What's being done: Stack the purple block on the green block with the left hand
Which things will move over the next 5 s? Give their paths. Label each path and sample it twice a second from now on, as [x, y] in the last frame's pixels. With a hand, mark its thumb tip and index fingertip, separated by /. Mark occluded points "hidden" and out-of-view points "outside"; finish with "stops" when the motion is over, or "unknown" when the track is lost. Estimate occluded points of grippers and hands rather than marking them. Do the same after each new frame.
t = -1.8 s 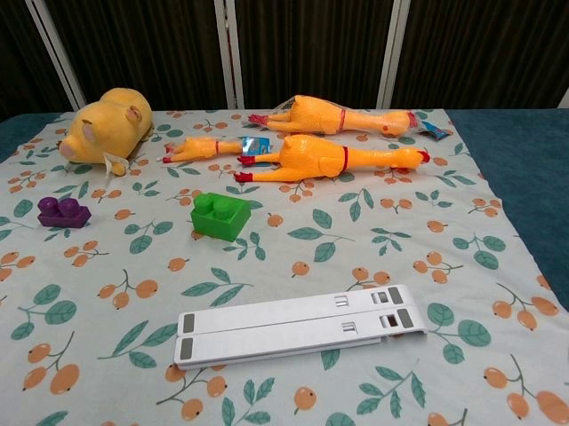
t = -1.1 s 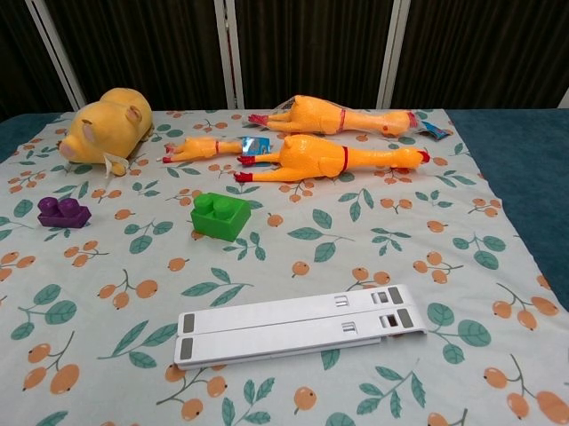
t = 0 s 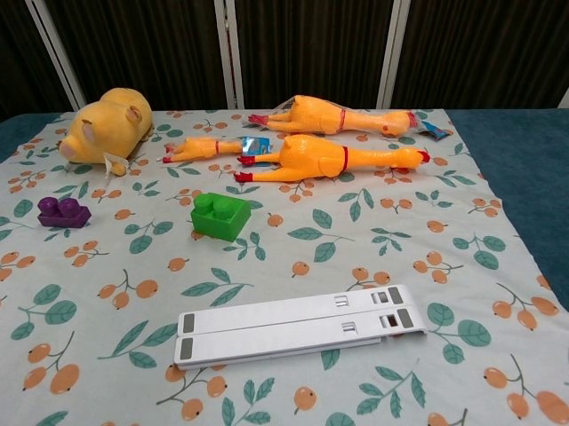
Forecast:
purple block: [64, 213] [64, 213] [64, 213] [64, 213] [64, 213] [64, 213] [62, 216] [59, 222] [58, 224] [54, 225] [64, 222]
left robot hand: outside [38, 178]/[52, 143] [37, 196]/[51, 156] [49, 211]/[63, 173] [59, 226]/[75, 189] [66, 234]/[79, 202] [64, 238]/[77, 209] [59, 242]/[73, 214] [59, 242]/[71, 216] [55, 242]/[66, 219] [65, 235]/[76, 213]

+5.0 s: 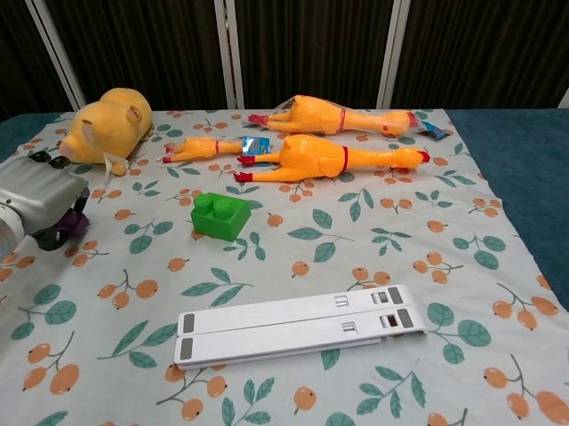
purple block: [64, 222] [123, 178] [157, 156] [188, 144] [204, 170] [208, 182] [212, 188] [212, 190] [211, 193] [208, 199] [199, 201]
green block: [220, 217] [220, 217] [220, 217] [220, 217] [220, 217] [220, 217] [220, 217] [220, 217] [220, 217] [217, 217] [208, 217]
left robot hand: [65, 235]/[76, 213] [126, 197]/[139, 169] [157, 173]/[173, 145] [185, 160]/[204, 134] [201, 187]/[217, 163] [206, 198]/[221, 175] [211, 204]/[225, 181] [210, 206]/[225, 183] [209, 212]/[225, 187] [206, 217]/[222, 193] [197, 221]/[214, 196]

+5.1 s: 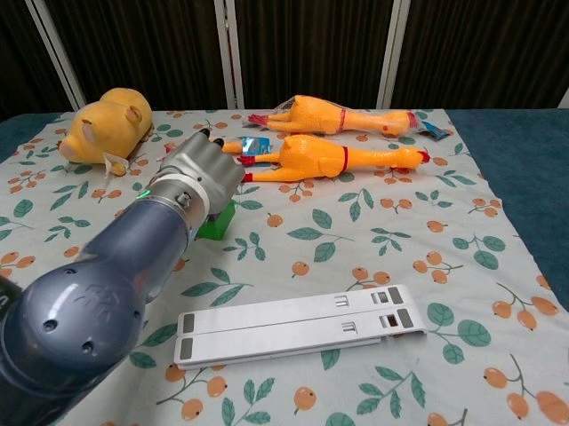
purple block: [197, 201] [189, 201] [187, 200] [185, 199] [183, 199] [183, 199] [185, 199] [186, 200] [183, 200] stops
green block: [206, 217] [197, 216] [194, 215] stops
left robot hand: [196, 221]/[212, 196] [188, 220]/[204, 195] [181, 218]/[205, 192] [186, 201]/[237, 145] [127, 190]/[170, 144] [136, 213]/[179, 170] [141, 227]/[183, 185] [142, 231]/[182, 190] [162, 199]/[206, 152] [130, 182]/[184, 112] outside

